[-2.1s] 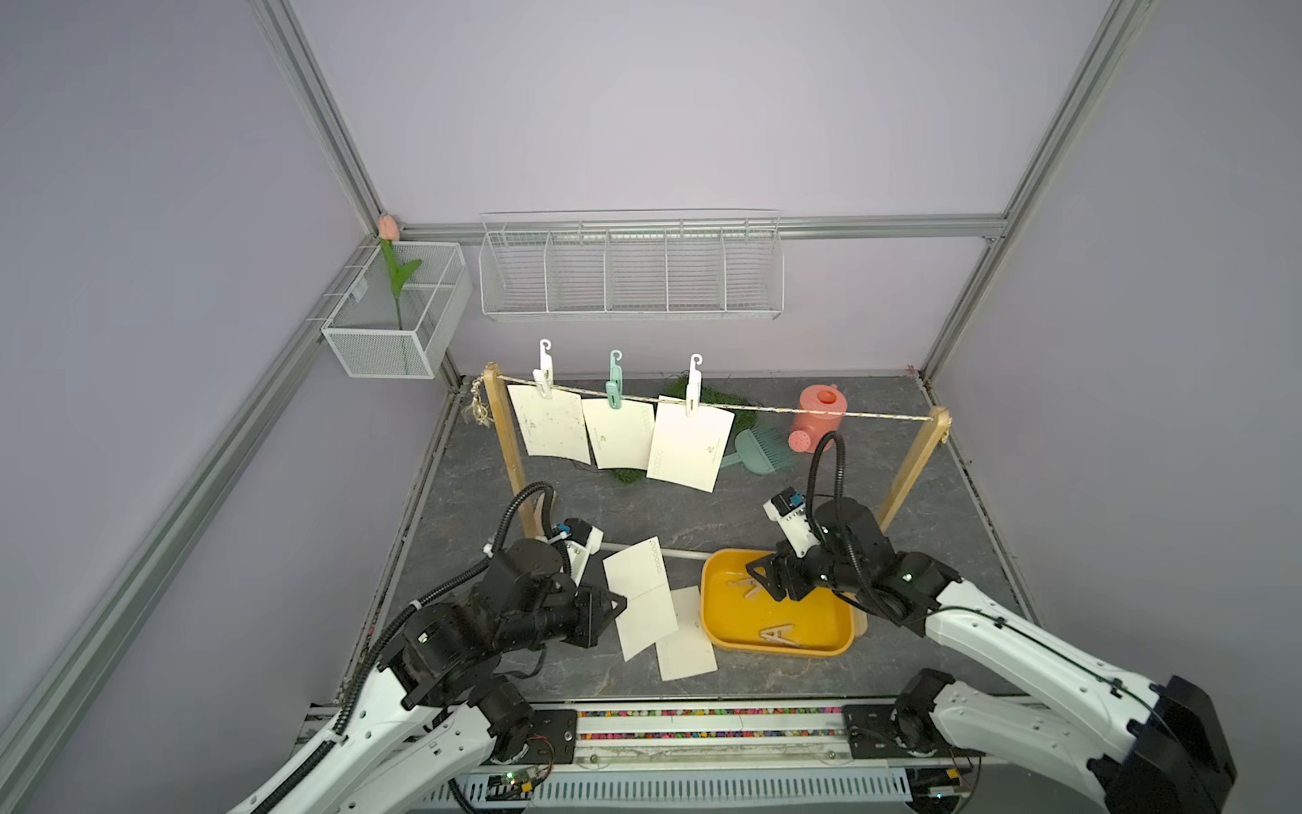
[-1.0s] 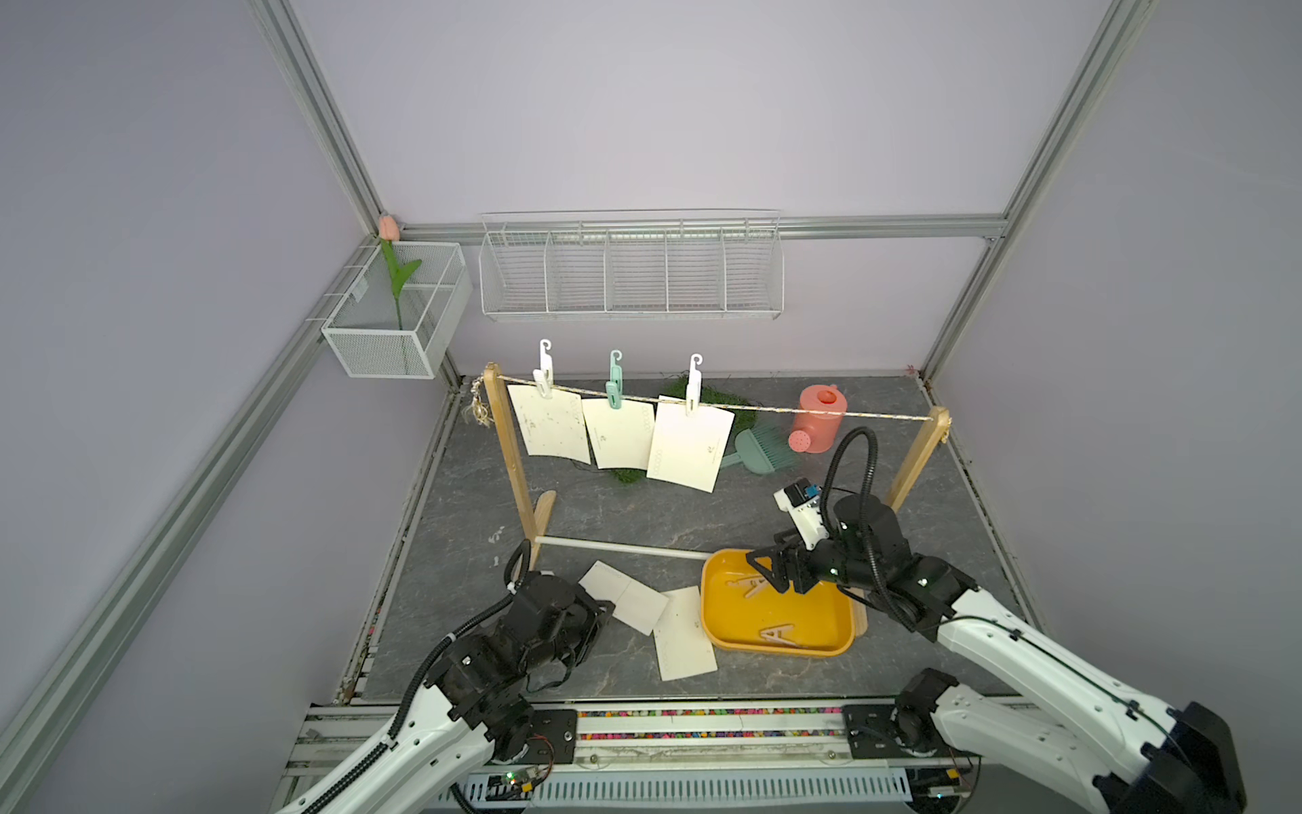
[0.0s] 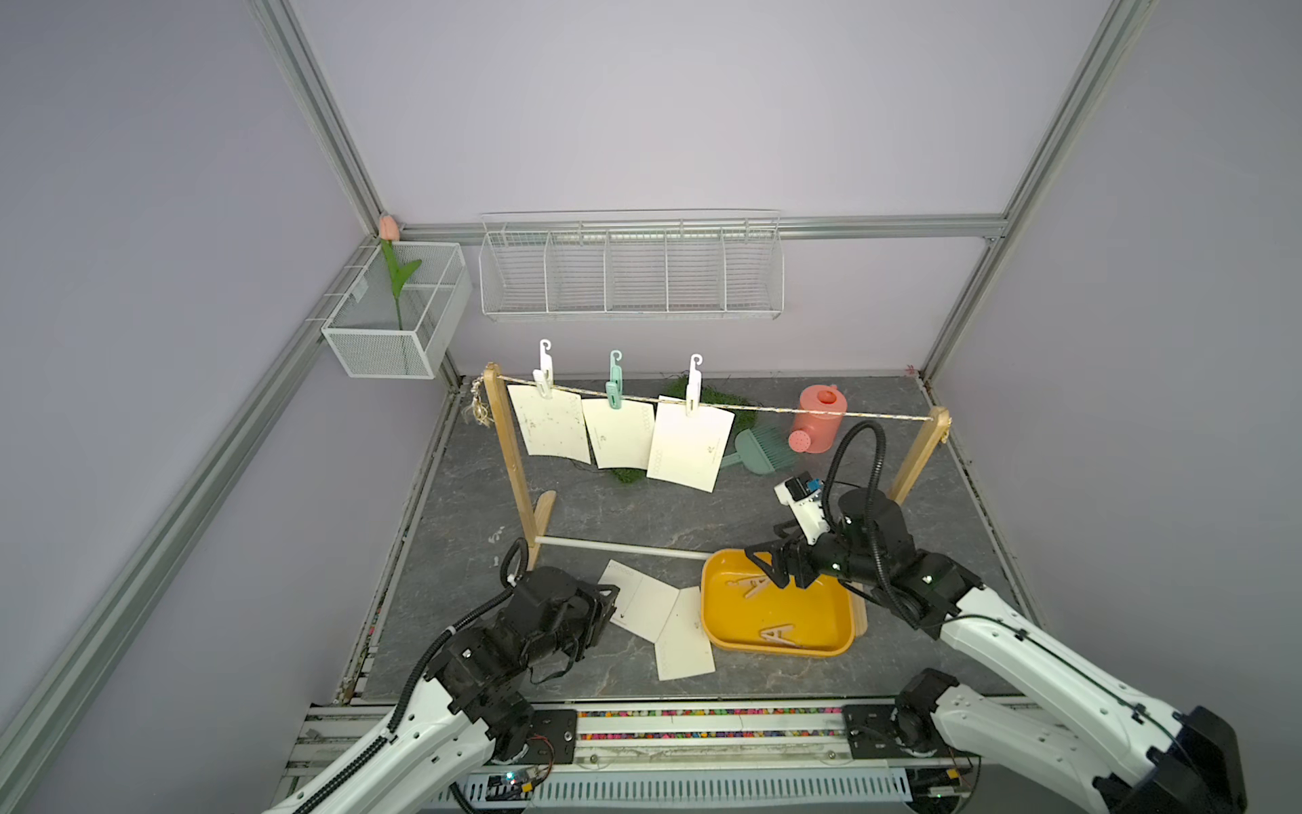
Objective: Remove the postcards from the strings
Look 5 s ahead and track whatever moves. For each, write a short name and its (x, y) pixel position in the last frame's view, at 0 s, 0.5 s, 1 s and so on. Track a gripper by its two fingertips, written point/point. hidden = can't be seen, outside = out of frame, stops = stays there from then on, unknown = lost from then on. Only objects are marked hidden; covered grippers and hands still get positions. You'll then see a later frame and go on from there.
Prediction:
cream postcard: (690, 444) (690, 444) (690, 444) (690, 444) (691, 447) (692, 448) (693, 443) (693, 444) (692, 464) (690, 484) (673, 520)
white clothespin: (694, 383) (694, 383) (694, 383) (694, 383) (693, 384) (691, 385) (689, 385) (694, 381) (728, 364) (761, 346) (789, 456)
robot's left gripper: (612, 607)/(617, 590) (651, 516)/(670, 514) (625, 469)/(655, 498) (644, 441)/(677, 473) (646, 416)/(671, 445) (673, 432)/(681, 443) (676, 436)/(676, 437) (675, 435)/(676, 437) (673, 445)/(674, 446) (669, 483)/(670, 484) (650, 513)/(651, 514)
robot's right gripper: (745, 551)/(773, 531) (734, 599)/(742, 561) (714, 616)/(710, 547) (716, 453)/(755, 386) (701, 424)/(732, 370) (692, 403)/(716, 355) (677, 400)/(688, 365) (673, 400)/(678, 379) (673, 385)/(676, 373) (742, 347)/(751, 329) (760, 492)/(768, 477)

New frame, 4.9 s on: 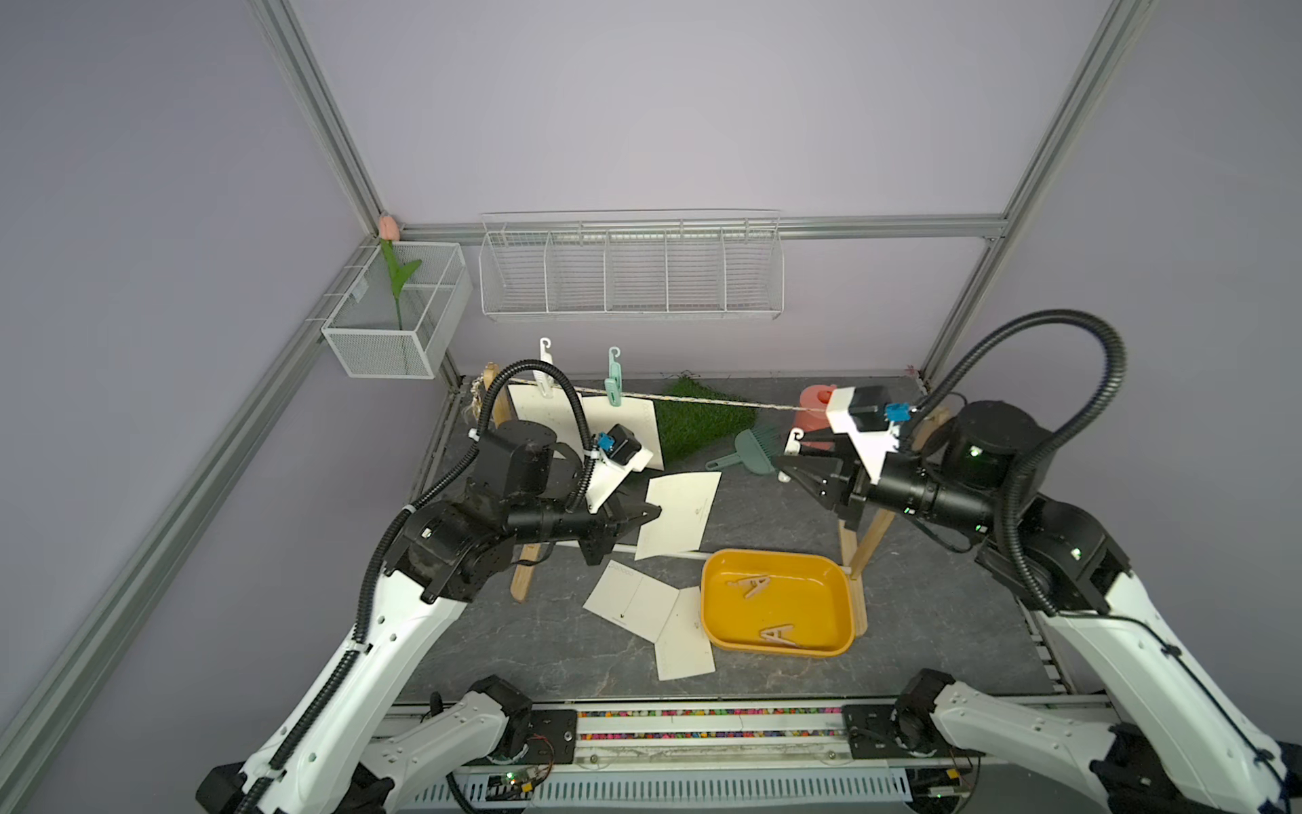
cream postcard: (677, 515) (657, 542) (653, 560) (655, 584) (661, 609) (668, 626) (661, 633) stops
white clothespin: (789, 456) hidden (773, 586) stops
robot's left gripper: (657, 510)/(658, 512) (637, 539)/(638, 541) (642, 553)/(643, 555) (648, 576)/(649, 578) (657, 599)/(657, 600) (676, 624)/(677, 625) (650, 619)/(651, 619) (655, 615)/(659, 615) (649, 610)/(663, 613) (634, 623)/(657, 624) (624, 668)/(649, 663)
robot's right gripper: (770, 459)/(778, 441) (770, 567)/(780, 556) (780, 581)/(803, 566) (791, 568)/(825, 550) (802, 558)/(838, 540) (803, 558)/(839, 540) (800, 554)/(836, 537) (799, 554)/(835, 536) (797, 553)/(832, 536) (782, 559)/(816, 536) (768, 565)/(798, 538)

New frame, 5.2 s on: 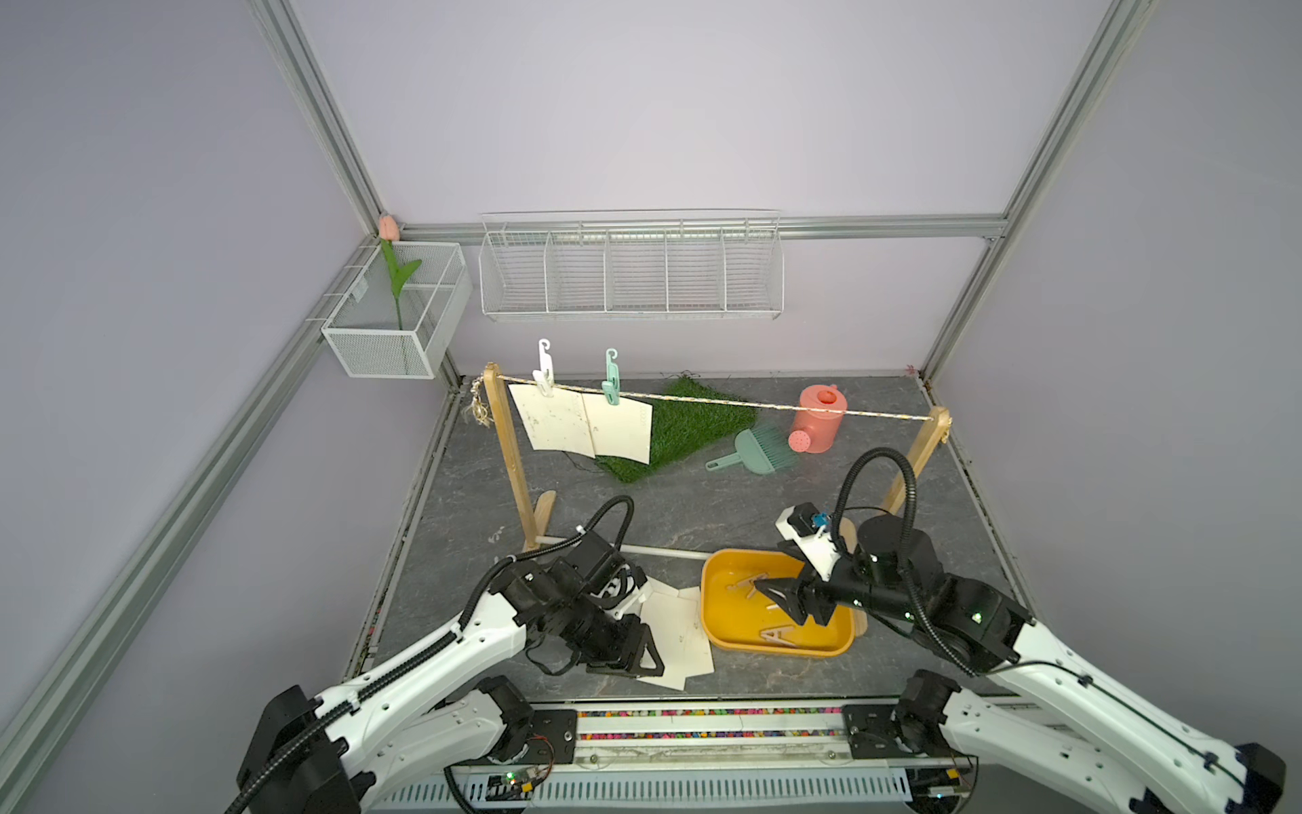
teal clothespin: (612, 376) (612, 376) (612, 376) (612, 376) (612, 376) (612, 376) (627, 370) (642, 368) stops
robot's left gripper: (637, 672)/(661, 672) (666, 608)/(683, 632) (625, 546)/(656, 566) (596, 520)/(628, 531) (622, 490)/(639, 495) (624, 473)/(639, 474) (618, 456)/(626, 457) (609, 461)/(612, 462) stops
robot's right gripper: (755, 583)/(778, 548) (740, 553)/(748, 484) (664, 414)/(696, 346) (621, 405)/(651, 344) (622, 406)/(651, 345) (615, 406)/(644, 349) (607, 401)/(637, 346) (591, 396)/(620, 347) (596, 393)/(621, 350) (611, 390)/(631, 358) (616, 381)/(625, 365)

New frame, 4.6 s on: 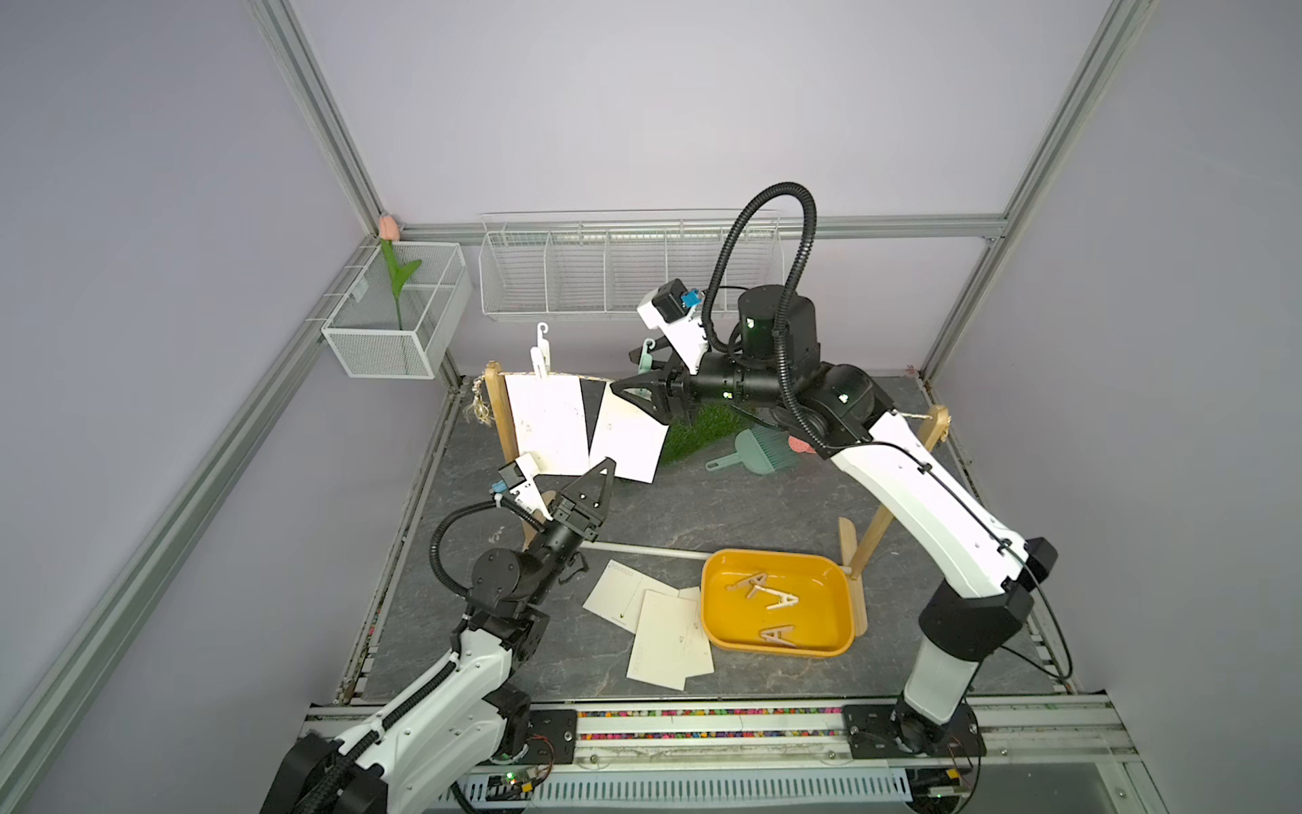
cream postcard: (631, 433) (633, 433) (649, 442) (649, 485) (644, 538) (640, 587) (635, 610) (628, 618) (623, 620) stops
teal clothespin: (645, 368) (643, 372) (653, 362) (714, 406) (741, 499) (745, 579) (745, 612) (743, 625) stops
robot's left gripper: (611, 463)/(611, 463) (613, 463)/(613, 463) (627, 476)/(628, 476) (625, 513)/(626, 513) (619, 556)/(620, 555) (611, 603)/(612, 603) (612, 612)/(614, 612) (601, 621)/(602, 620) (610, 618)/(611, 618) (580, 619)/(597, 614) (556, 589)/(580, 582)
robot's right gripper: (613, 388)/(630, 358) (616, 380)/(625, 366) (627, 365)/(635, 351) (691, 365)/(702, 348) (727, 512)/(734, 496) (736, 580)/(744, 569) (739, 599)/(764, 581) (741, 591)/(770, 570) (741, 587)/(770, 565) (741, 587)/(770, 565) (732, 590)/(757, 564)

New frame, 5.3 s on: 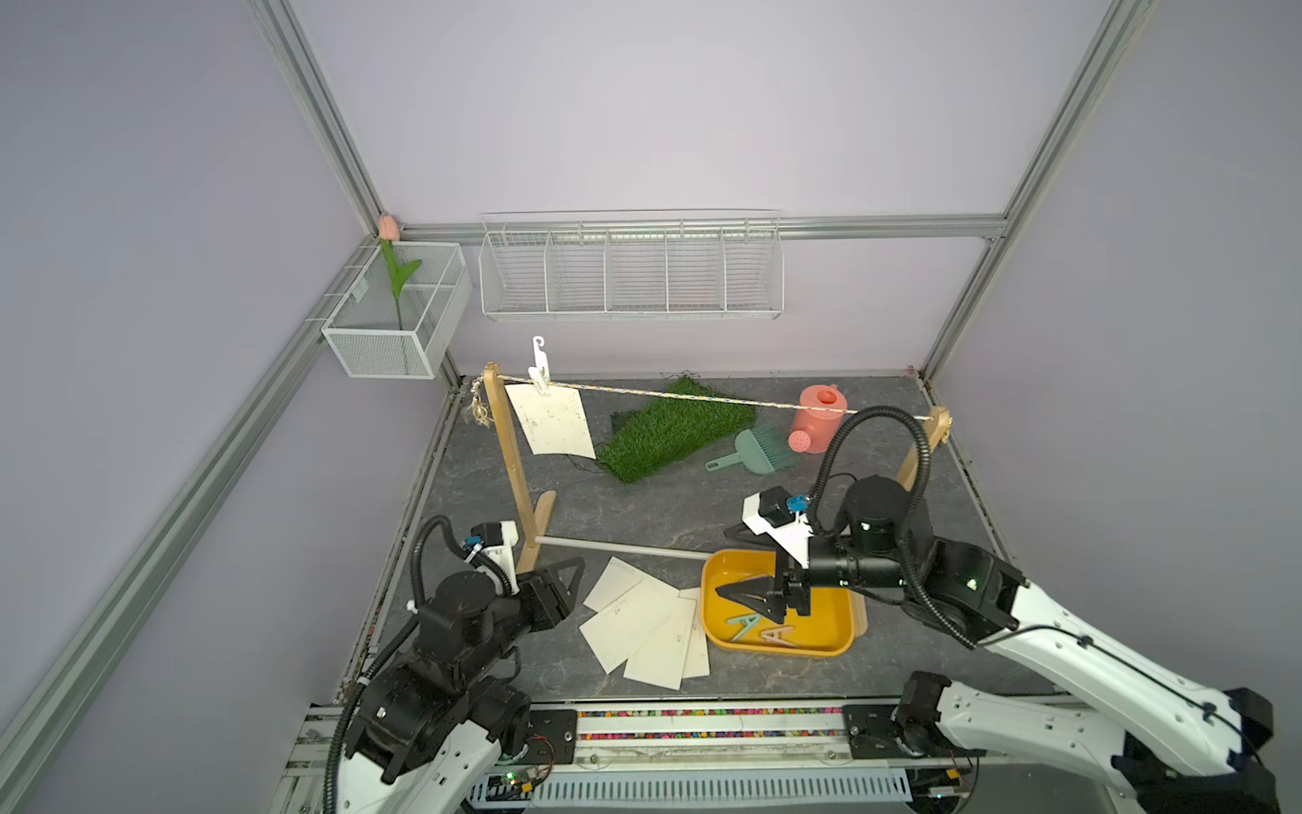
robot's left gripper: (555, 570)/(582, 561) (581, 540)/(587, 524) (581, 489)/(577, 475) (580, 459)/(574, 449) (559, 457)/(555, 453) (563, 471)/(560, 459) (572, 454)/(574, 440) (560, 452)/(559, 449) (557, 463)/(556, 462) stops
robot's right gripper: (717, 591)/(725, 537) (613, 450)/(637, 373) (550, 396)/(577, 341) (540, 394)/(566, 343) (530, 397)/(557, 347) (529, 396)/(556, 347) (528, 398)/(554, 349) (530, 397)/(556, 347) (532, 383)/(558, 341) (528, 375)/(545, 348) (527, 367)/(536, 352)

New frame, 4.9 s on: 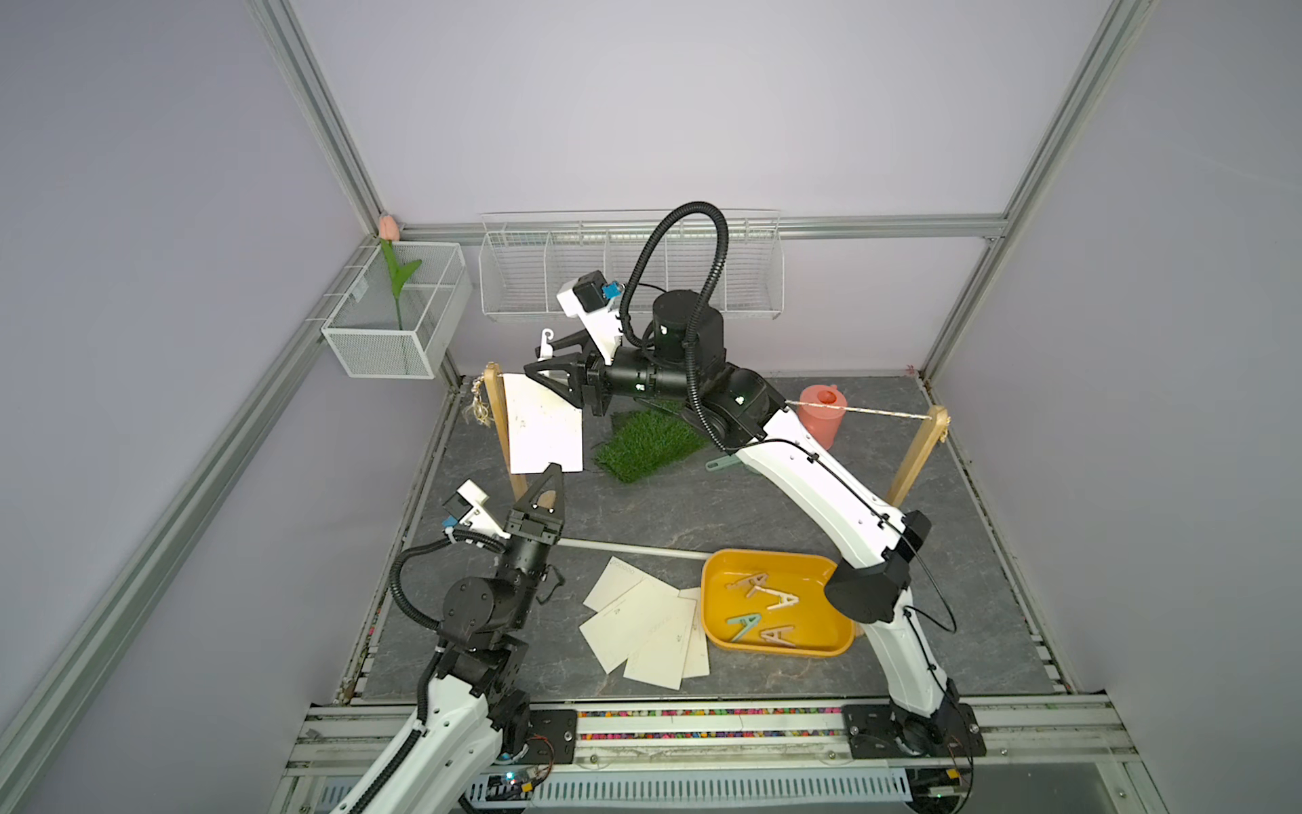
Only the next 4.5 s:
cream postcard: (543, 423) (541, 433) (567, 447) (599, 495) (613, 574) (614, 610) (606, 618) stops
white clothespin: (545, 358) (541, 354) (617, 335) (719, 446) (755, 495) (756, 494) (753, 499) (762, 532) (776, 568) (799, 608)
robot's left gripper: (557, 467)/(557, 466) (551, 480)/(551, 480) (566, 500)/(567, 500) (582, 527)/(583, 527) (598, 612)/(599, 611) (602, 637)/(603, 636) (587, 644)/(591, 640) (556, 628)/(578, 611) (534, 549)/(561, 536) (526, 522)/(559, 514)
robot's right gripper: (526, 369)/(537, 352) (527, 355)/(534, 345) (584, 323)/(592, 310) (717, 457)/(725, 445) (741, 495)/(750, 485) (741, 491)/(750, 481) (737, 491)/(746, 481) (735, 502)/(744, 492) (773, 581)/(785, 574) (788, 604)/(829, 592)

